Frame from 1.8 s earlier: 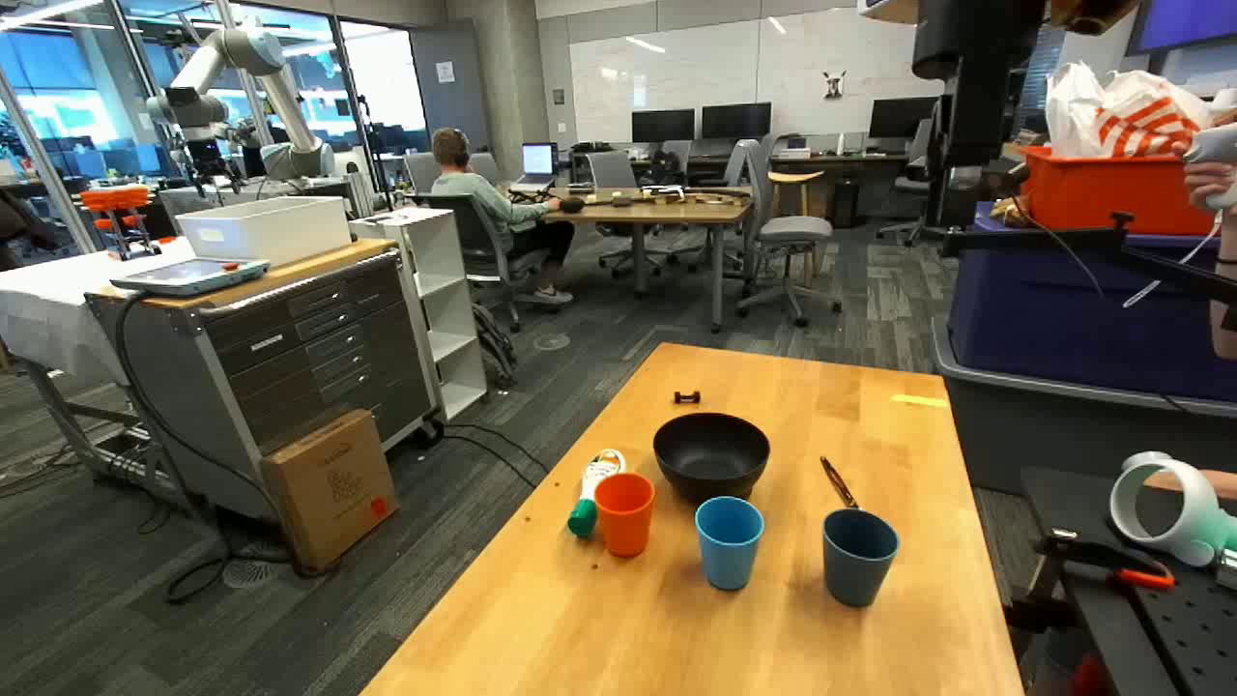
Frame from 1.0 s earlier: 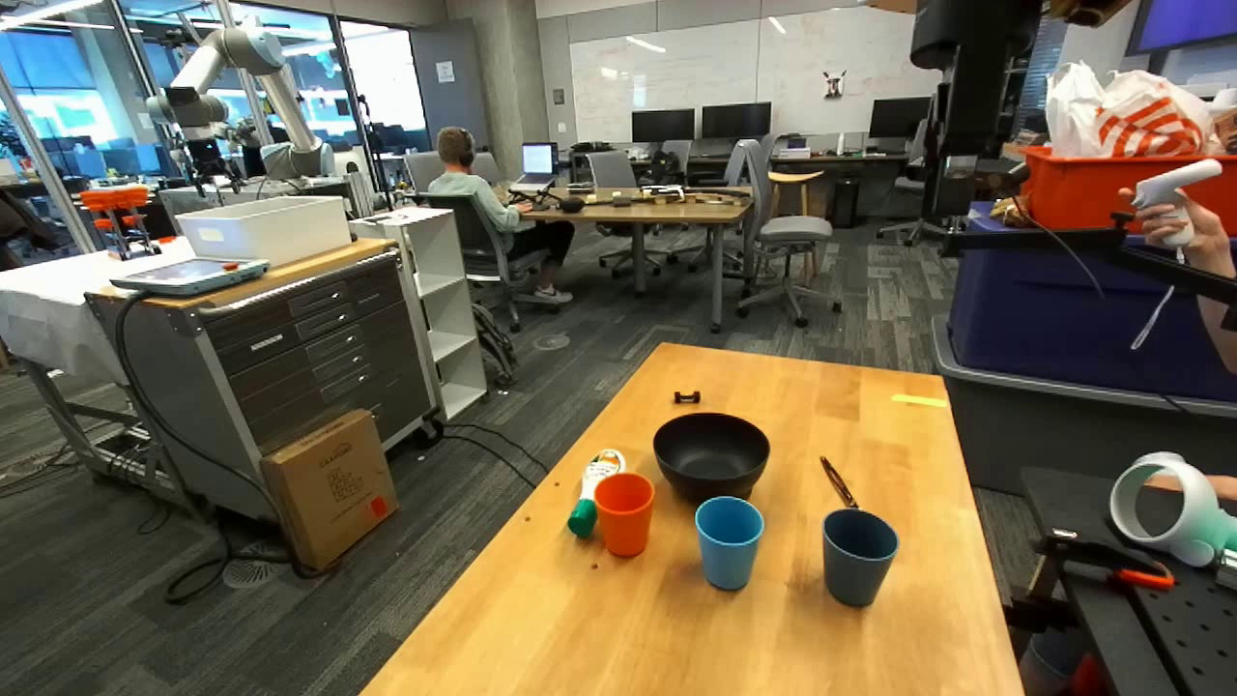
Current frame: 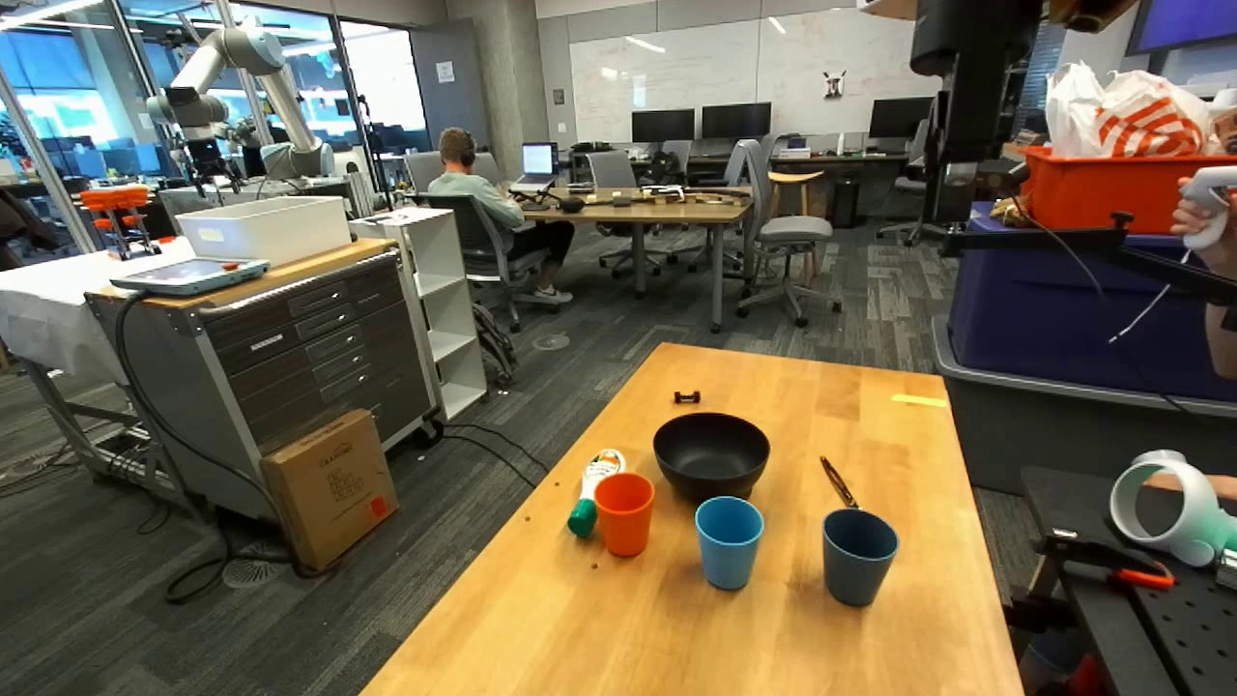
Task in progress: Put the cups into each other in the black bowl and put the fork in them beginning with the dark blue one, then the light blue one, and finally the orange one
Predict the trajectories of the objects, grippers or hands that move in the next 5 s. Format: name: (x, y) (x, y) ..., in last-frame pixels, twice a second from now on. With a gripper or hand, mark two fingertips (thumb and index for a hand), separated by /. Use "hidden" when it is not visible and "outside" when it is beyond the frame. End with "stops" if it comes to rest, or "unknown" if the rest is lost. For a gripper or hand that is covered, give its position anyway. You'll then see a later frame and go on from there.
dark blue cup: (858, 555) (858, 555) (858, 555) (858, 555) (858, 555) (858, 555) (858, 555) (855, 556) (840, 559) (822, 557) (810, 511)
white VR controller: (1212, 199) (1211, 247) (1206, 292) (1179, 322) (1157, 345) (1139, 364) (1122, 385) (1130, 379) (1144, 366) (1173, 337) (1163, 277)
operator's hand: (1218, 189)/(1181, 184) (1214, 236)/(1176, 243) (1207, 281)/(1169, 294) (1184, 317)/(1146, 301) (1159, 343)/(1118, 328) (1139, 364)/(1100, 348) (1121, 385)/(1082, 370) (1128, 379)/(1092, 365) (1143, 366)/(1107, 353) (1177, 335)/(1140, 321) (1162, 278)/(1125, 280)
gripper: (935, 222)/(949, 222) (917, 283)/(925, 300) (935, 346)/(945, 379) (912, 386)/(916, 423) (894, 423)/(895, 459) (884, 460)/(885, 498) (859, 475)/(857, 515) (843, 511)/(842, 546) (831, 533)/(831, 543) (822, 536)/(822, 539) (809, 497)/(809, 499)

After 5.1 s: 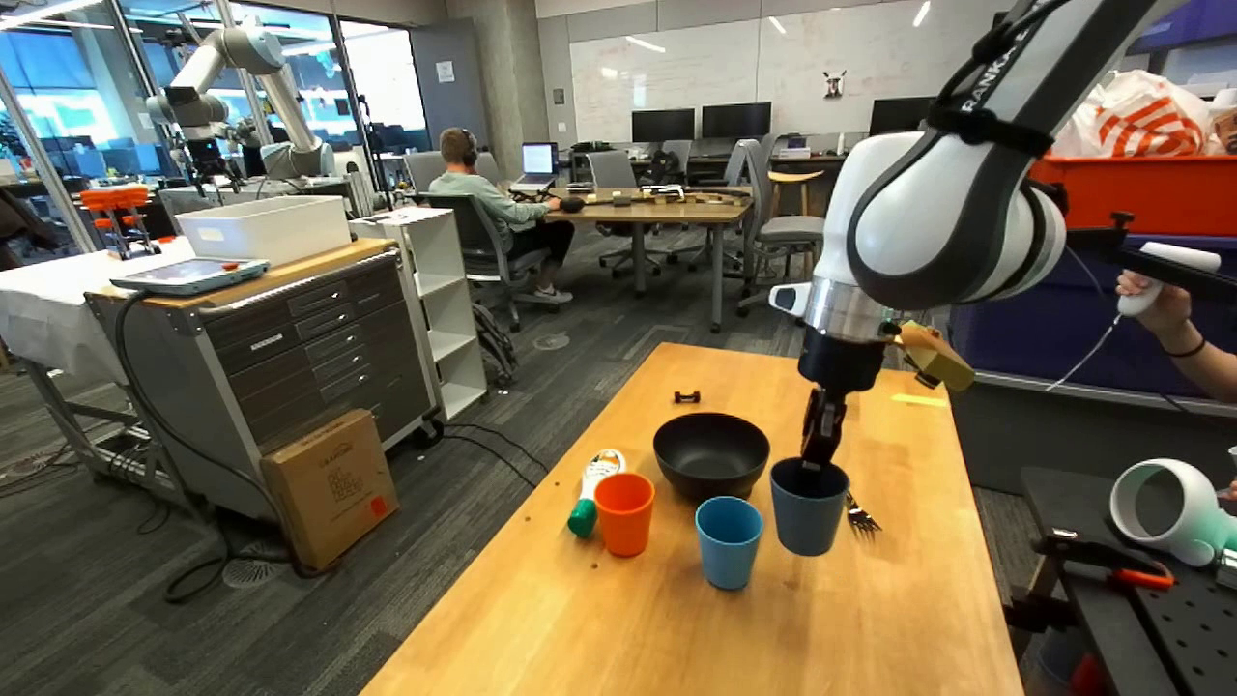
dark blue cup: (808, 505) (785, 403) (753, 361) (720, 371) (712, 411) (715, 439) stops
white VR controller: (1162, 269) (1080, 272) (1027, 287) (1000, 316) (1001, 343) (1011, 346) (1061, 311) (1119, 295) (1145, 317) (1128, 348) (1100, 360)
operator's hand: (1160, 271)/(1123, 275) (1082, 272)/(1054, 276) (1031, 287)/(1006, 291) (1003, 318)/(980, 319) (1006, 345)/(982, 345) (1017, 348)/(991, 350) (1066, 312)/(1035, 316) (1132, 289)/(1093, 285) (1153, 317)/(1111, 304) (1129, 350)/(1091, 329) (1101, 364)/(1070, 342)
gripper: (806, 486)/(806, 488) (788, 386)/(788, 387) (767, 340)/(766, 341) (732, 359)/(730, 359) (726, 402)/(725, 403) (728, 430)/(726, 431) (732, 424)/(712, 434) (721, 405)/(694, 422) (764, 427)/(758, 447) (790, 456)/(788, 487) (788, 461)/(774, 495)

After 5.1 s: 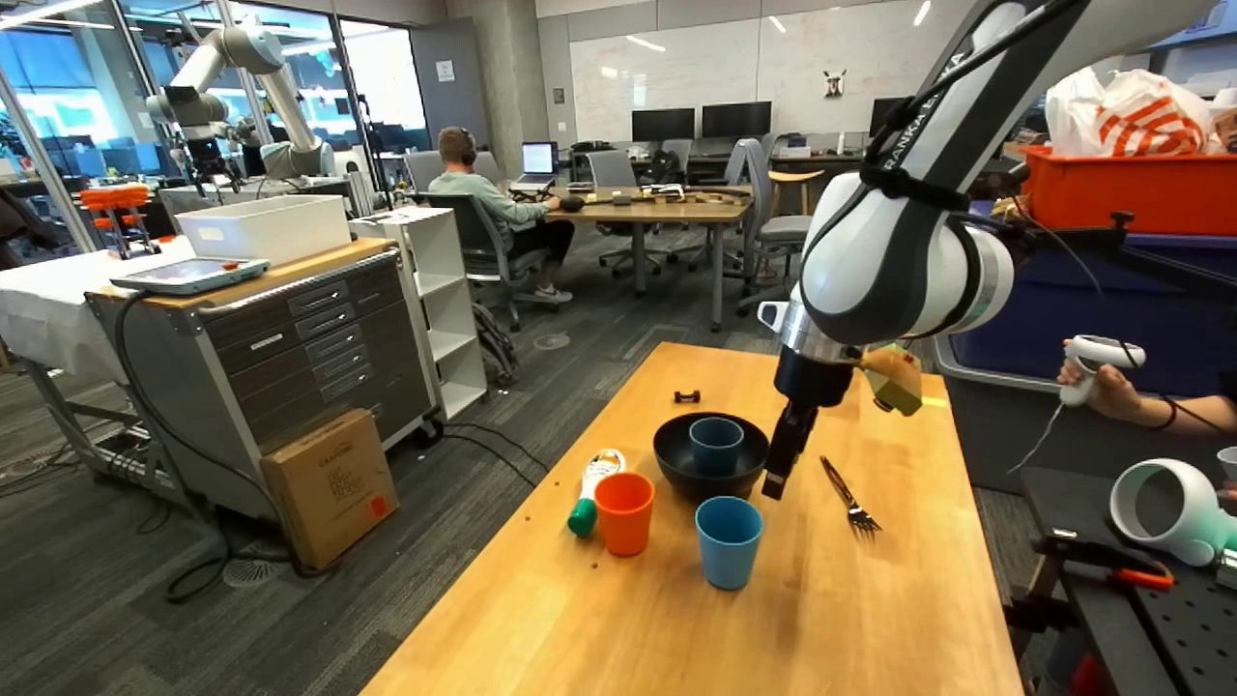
light blue cup: (729, 541) (727, 539) (725, 537) (723, 536) (728, 542) (741, 495) (756, 394) (761, 376) (751, 387) (738, 401) (725, 416)
white VR controller: (1096, 362) (1089, 363) (1083, 364) (1078, 363) (1106, 324) (1116, 269) (1076, 275) (1042, 308) (1038, 317) stops
operator's hand: (1098, 365)/(1067, 344) (1093, 367)/(1062, 351) (1087, 368)/(1056, 357) (1084, 367)/(1053, 361) (1112, 326)/(1074, 321) (1118, 275)/(1084, 271) (1081, 280)/(1051, 281) (1048, 311)/(1022, 311) (1044, 319)/(1018, 319) stops
gripper: (787, 463)/(773, 497) (767, 478)/(744, 509) (743, 484)/(723, 504) (739, 506)/(735, 510) (739, 512)/(737, 513) (750, 478)/(749, 480) (767, 363)/(766, 364) (778, 348)/(777, 350) (752, 372)/(751, 373) (735, 379)/(733, 380) (742, 393)/(738, 395)

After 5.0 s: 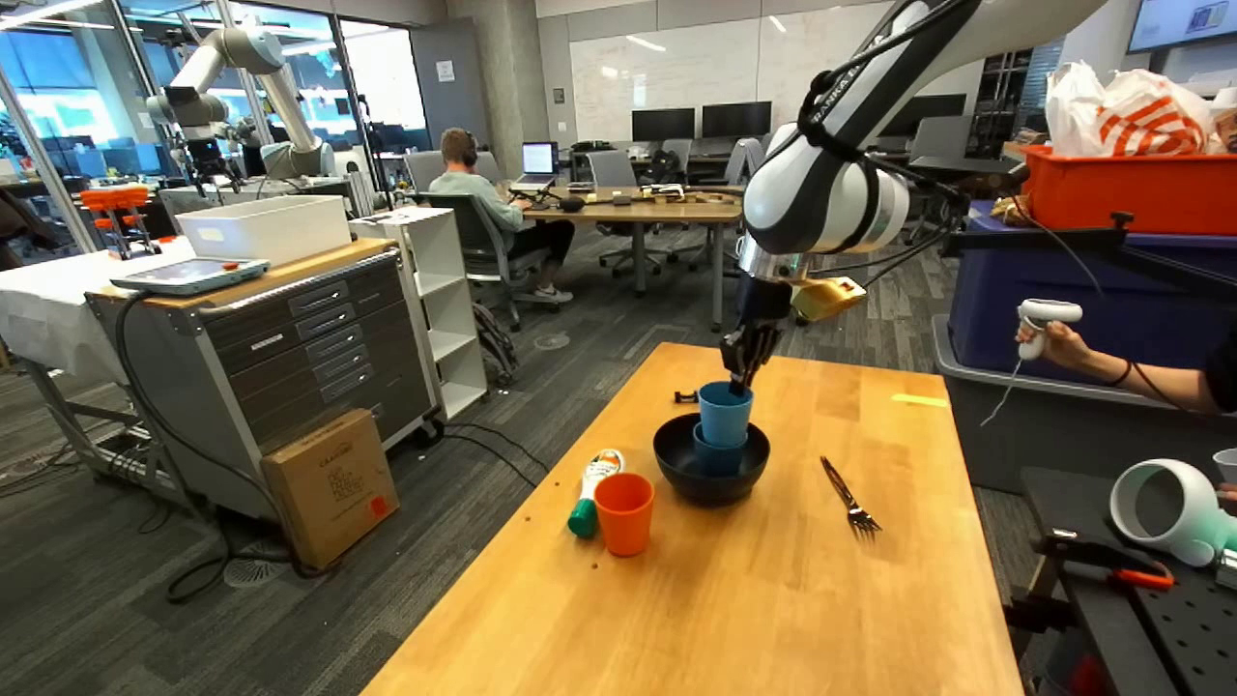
light blue cup: (725, 416) (721, 441) stops
white VR controller: (1044, 321) (1059, 314) (1122, 301) (1134, 318) (1050, 319) (1000, 302) (982, 305) (981, 317) (989, 325) (988, 332) (987, 336)
operator's hand: (1049, 325)/(1023, 325) (1066, 318)/(1034, 317) (1138, 298)/(1095, 286) (1139, 323)/(1105, 298) (1056, 323)/(1026, 305) (1007, 305)/(978, 298) (990, 309)/(962, 308) (989, 321)/(961, 321) (995, 332)/(965, 325) (995, 340)/(965, 337) (994, 344)/(965, 344)
gripper: (742, 393)/(738, 395) (750, 391)/(727, 402) (746, 417)/(723, 434) (761, 436)/(755, 459) (733, 428)/(728, 461) (711, 417)/(695, 444) (687, 403)/(660, 425) (679, 417)/(650, 441) (680, 435)/(650, 460) (676, 446)/(645, 475) (690, 449)/(658, 480)

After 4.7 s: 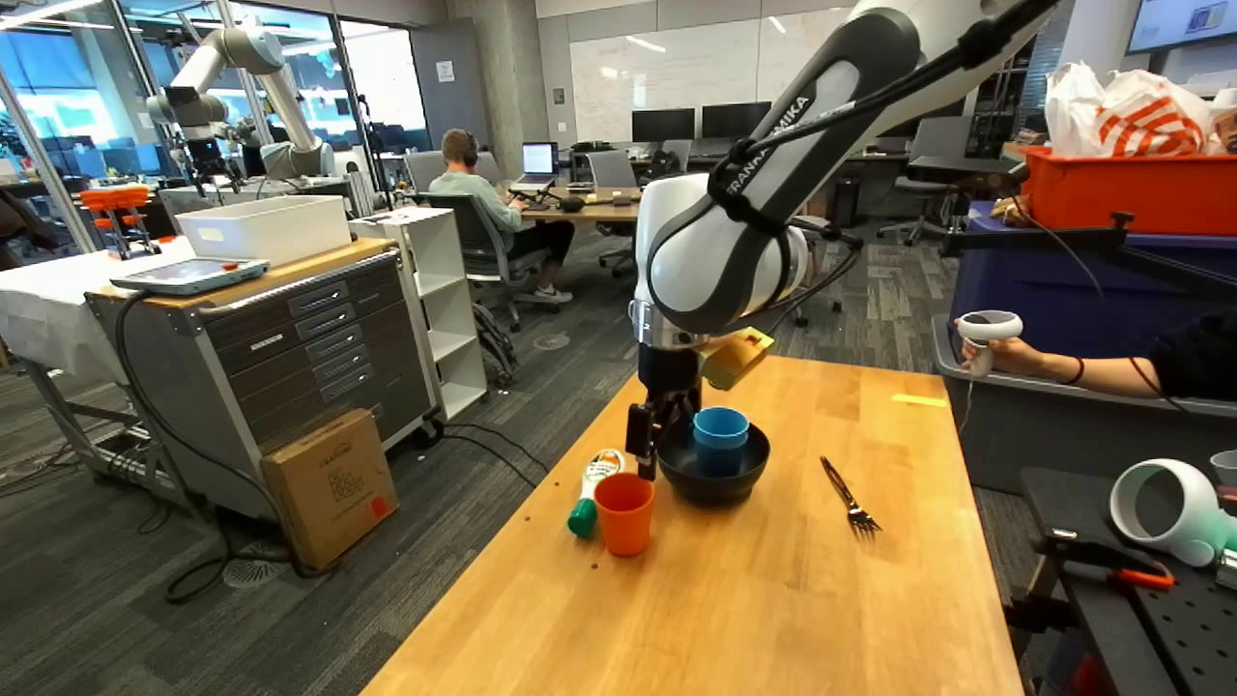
orange cup: (624, 512) (624, 512) (624, 512) (624, 512) (624, 512) (624, 512) (627, 515) (632, 520) (650, 492) (681, 436) (711, 380)
white VR controller: (986, 334) (987, 337) (988, 340) (989, 342) (988, 346) (986, 349) (1000, 341) (1020, 329) (1039, 313) (1055, 294) (1070, 276)
operator's hand: (993, 342)/(964, 342) (994, 344)/(966, 346) (995, 346)/(967, 349) (995, 348)/(968, 352) (994, 351)/(967, 354) (992, 353)/(965, 357) (1005, 345)/(977, 349) (1026, 333)/(996, 335) (1046, 316)/(1015, 319) (1065, 296)/(1034, 300) (1083, 276)/(1052, 281)
gripper: (680, 448)/(649, 478) (692, 451)/(659, 482) (688, 453)/(652, 483) (686, 455)/(643, 481) (682, 466)/(636, 490) (682, 480)/(643, 500) (667, 493)/(656, 498) (656, 494)/(654, 495) (664, 490)/(662, 491) (693, 428)/(691, 429) (728, 357)/(726, 358)

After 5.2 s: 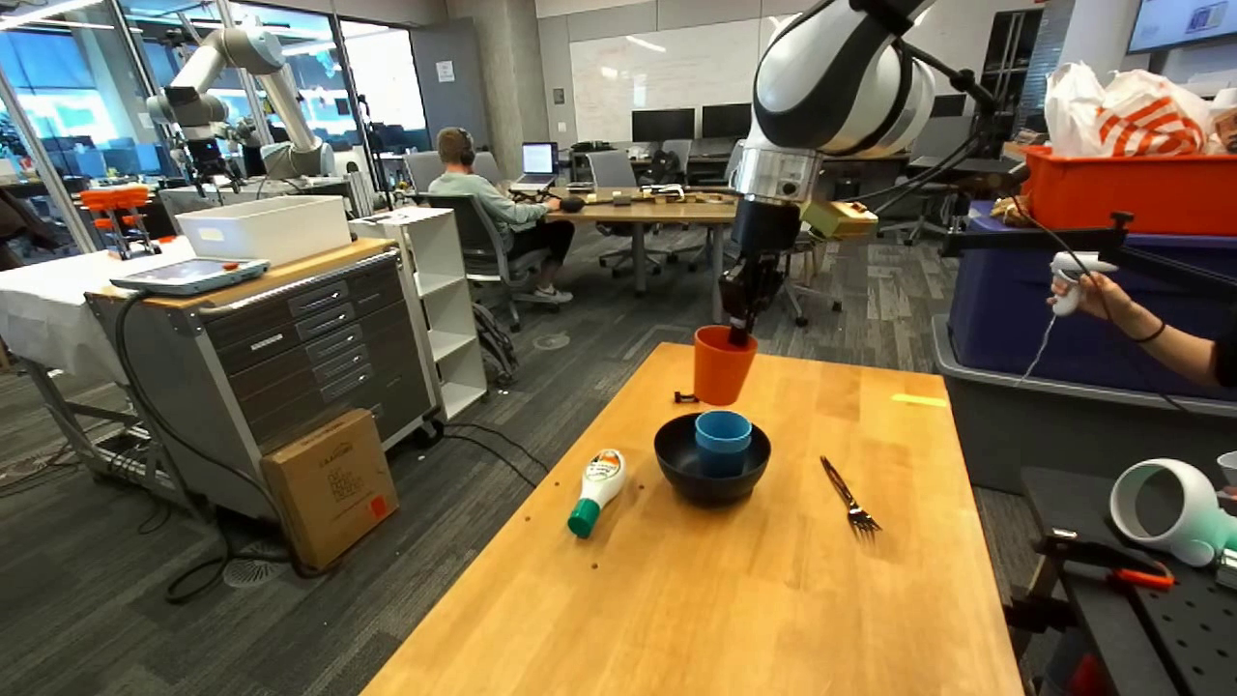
orange cup: (723, 363) (734, 378) (744, 392) (739, 402) (734, 413) (730, 422) stops
white VR controller: (1075, 275) (1060, 295) (1047, 314) (1045, 318) (1042, 322) (1041, 324) (1046, 318) (1092, 279) (1168, 269) (1206, 282) (1210, 304)
operator's hand: (1086, 276)/(1053, 280) (1069, 298)/(1038, 301) (1053, 318)/(1024, 320) (1050, 322)/(1022, 323) (1048, 325)/(1020, 327) (1047, 327)/(1019, 329) (1053, 320)/(1023, 322) (1096, 285)/(1063, 284) (1167, 275)/(1129, 279) (1205, 284)/(1166, 291) (1214, 306)/(1170, 304)
gripper: (741, 345)/(739, 345) (760, 354)/(758, 355) (760, 372)/(759, 373) (754, 373)/(753, 374) (748, 401)/(746, 401) (749, 404)/(747, 405) (751, 400)/(739, 406) (752, 389)/(723, 403) (767, 361)/(745, 377) (837, 383)/(832, 408) (910, 403)/(926, 434)

